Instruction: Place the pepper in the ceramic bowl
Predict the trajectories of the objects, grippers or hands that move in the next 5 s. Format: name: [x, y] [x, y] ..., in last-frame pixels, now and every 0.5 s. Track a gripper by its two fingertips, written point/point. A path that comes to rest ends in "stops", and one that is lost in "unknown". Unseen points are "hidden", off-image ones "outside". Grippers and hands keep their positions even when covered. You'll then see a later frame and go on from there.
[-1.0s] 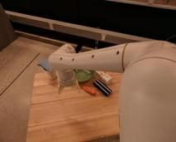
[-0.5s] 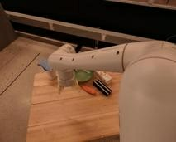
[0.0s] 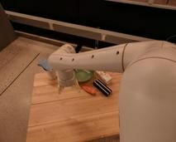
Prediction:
robot's right gripper: [62, 93]/[79, 91] [62, 93]/[79, 91] [62, 93]/[79, 91] [62, 89]/[79, 86] [70, 83]/[83, 74] [73, 84]/[85, 74] [77, 86]/[90, 80] [83, 90]/[95, 83] [87, 91]/[98, 84] [89, 91]/[100, 83] [85, 94]/[96, 86]

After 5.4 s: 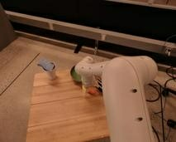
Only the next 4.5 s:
orange pepper: [90, 90] [90, 91] [90, 93] [85, 88] [83, 80] hidden hidden hidden hidden hidden
robot's right gripper: [85, 95]/[96, 87] [85, 94]/[91, 89] [89, 93]/[90, 92] [82, 90]/[83, 90] [82, 79]/[83, 79] [90, 74]/[91, 74] [88, 71]/[88, 70] [85, 72]/[86, 70] [82, 74]/[88, 68] [80, 76]/[90, 65]

